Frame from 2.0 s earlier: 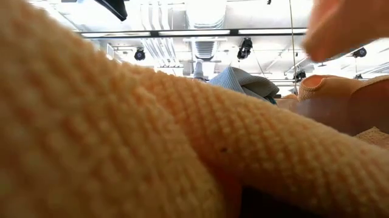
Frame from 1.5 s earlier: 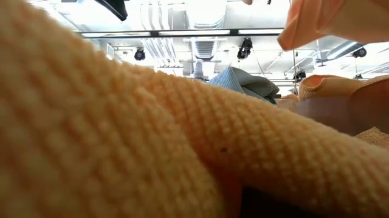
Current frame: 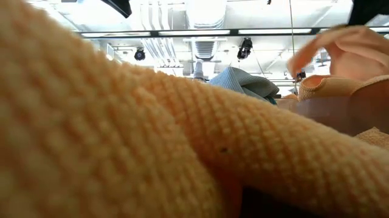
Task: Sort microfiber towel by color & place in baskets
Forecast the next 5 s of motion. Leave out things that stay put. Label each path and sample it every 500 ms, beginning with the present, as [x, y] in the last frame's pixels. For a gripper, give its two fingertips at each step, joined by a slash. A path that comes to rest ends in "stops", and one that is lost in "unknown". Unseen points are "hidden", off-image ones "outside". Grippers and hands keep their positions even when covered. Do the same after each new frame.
orange microfiber towel: [351, 61] [366, 78] [363, 73] [357, 73] [360, 73] [349, 70] [344, 84] stops
right gripper: [345, 36]/[351, 38] [376, 61]/[381, 61] [374, 51]/[380, 51] [366, 47]/[371, 48] [369, 47]/[374, 48] [353, 35]/[358, 36] [325, 48]/[332, 47] [323, 49]/[335, 45] [336, 36]/[345, 36] outside outside

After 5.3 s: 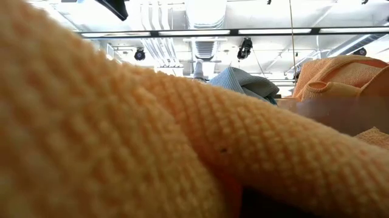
orange microfiber towel: [152, 139] [152, 139] [152, 139] [152, 139] [152, 139] [151, 141] [154, 137] [159, 131] [152, 140] stops
blue-gray towel with teal trim: hidden hidden hidden hidden hidden hidden hidden [277, 56] [228, 39] [184, 31] [182, 38]
left gripper: [122, 21]/[127, 18] [120, 21]/[125, 18] [119, 22]/[124, 18] [118, 20]/[122, 17] [118, 20]/[122, 17] [118, 19]/[122, 16] [112, 33]/[116, 31] [104, 52]/[109, 50] stops

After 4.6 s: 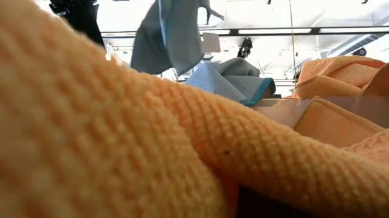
blue-gray towel with teal trim: [171, 30] [185, 41] [185, 49] [185, 57] [186, 65] [188, 72] [190, 79] [190, 86] [187, 93] [185, 97] [185, 97]
left gripper: [102, 54]/[107, 53] [103, 54]/[108, 53] [104, 54]/[108, 53] [104, 54]/[109, 53] [104, 54]/[109, 53] [104, 54]/[109, 53] [104, 54]/[109, 53] [106, 54]/[110, 52] [108, 53]/[113, 50] [111, 52]/[115, 49] [108, 47]/[113, 44]
right gripper: outside outside outside outside [196, 31]/[200, 33] [207, 38]/[212, 40] [218, 45]/[223, 46] [224, 49]/[230, 50] outside outside outside

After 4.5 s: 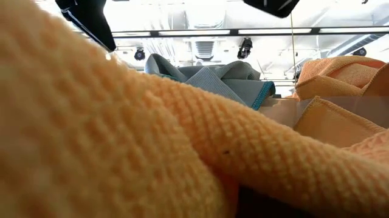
orange microfiber towel: [152, 141] [152, 142] [152, 143] [152, 144] [152, 145] [155, 82] [214, 62] [194, 33] [211, 3] [250, 9] [273, 19]
left gripper: [111, 52]/[115, 49] [108, 47]/[113, 44] [106, 42]/[111, 40] [104, 39]/[109, 37] [104, 39]/[109, 37] outside [103, 39]/[108, 36] [103, 39]/[108, 36] [103, 39]/[108, 36] [101, 38]/[106, 35] [100, 37]/[105, 34]
right gripper: outside outside outside [228, 142]/[244, 154] [236, 151]/[243, 156] outside outside outside outside outside outside

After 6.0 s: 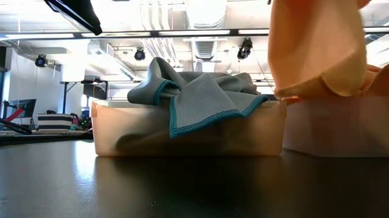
orange microfiber towel: [319, 39] [339, 59] [346, 68] [347, 71] stops
left gripper: [97, 35]/[102, 32] [97, 35]/[102, 32] [97, 35]/[102, 32] [97, 35]/[102, 32] [97, 35]/[102, 32] [97, 35]/[102, 32] [63, 29]/[68, 26] [28, 22]/[34, 19] outside outside outside
right gripper: outside [356, 22]/[362, 24] [369, 31]/[376, 33] outside outside outside outside outside outside outside outside

